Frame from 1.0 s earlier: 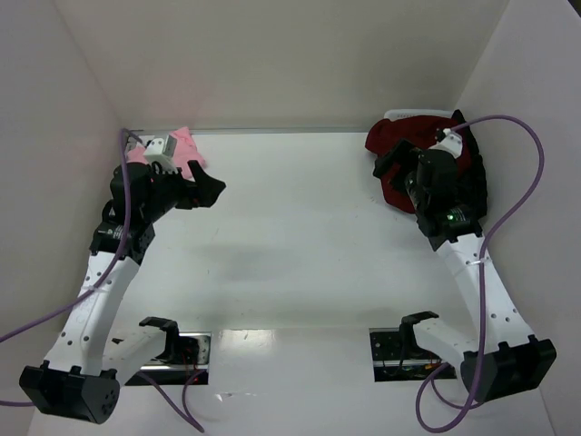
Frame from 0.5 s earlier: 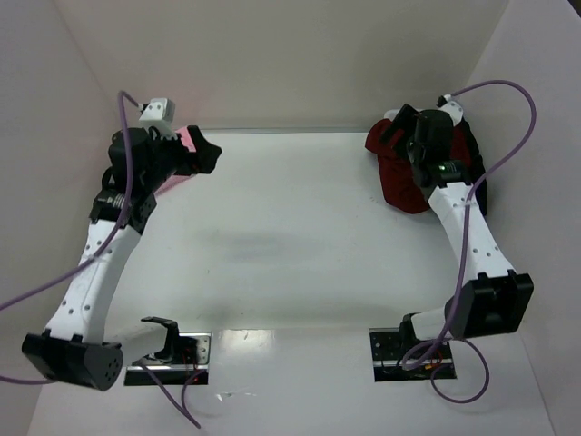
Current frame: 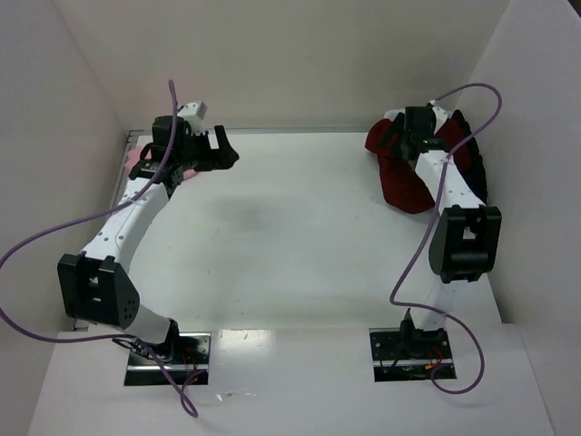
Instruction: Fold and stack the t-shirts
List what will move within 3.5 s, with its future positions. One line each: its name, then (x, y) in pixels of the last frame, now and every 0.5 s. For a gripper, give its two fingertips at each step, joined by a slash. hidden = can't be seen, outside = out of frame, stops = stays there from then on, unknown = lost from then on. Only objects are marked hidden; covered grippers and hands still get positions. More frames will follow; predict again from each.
dark red t-shirt: (416, 159) (416, 159) (417, 158) (390, 131) (304, 157) (314, 175) (289, 181) (267, 185)
left gripper: (219, 125)/(239, 157) (223, 126)/(242, 159) (226, 129)/(245, 162) (240, 132)/(267, 168) (261, 130)/(286, 162) (257, 137)/(262, 145) (231, 151)/(236, 157) (209, 163)/(213, 169)
right gripper: (382, 144)/(399, 157) (392, 149)/(403, 159) (399, 144)/(405, 150) (388, 97)/(393, 107) (333, 115)/(336, 120) (329, 142)/(331, 147) (317, 143)/(319, 147) (306, 143)/(309, 147)

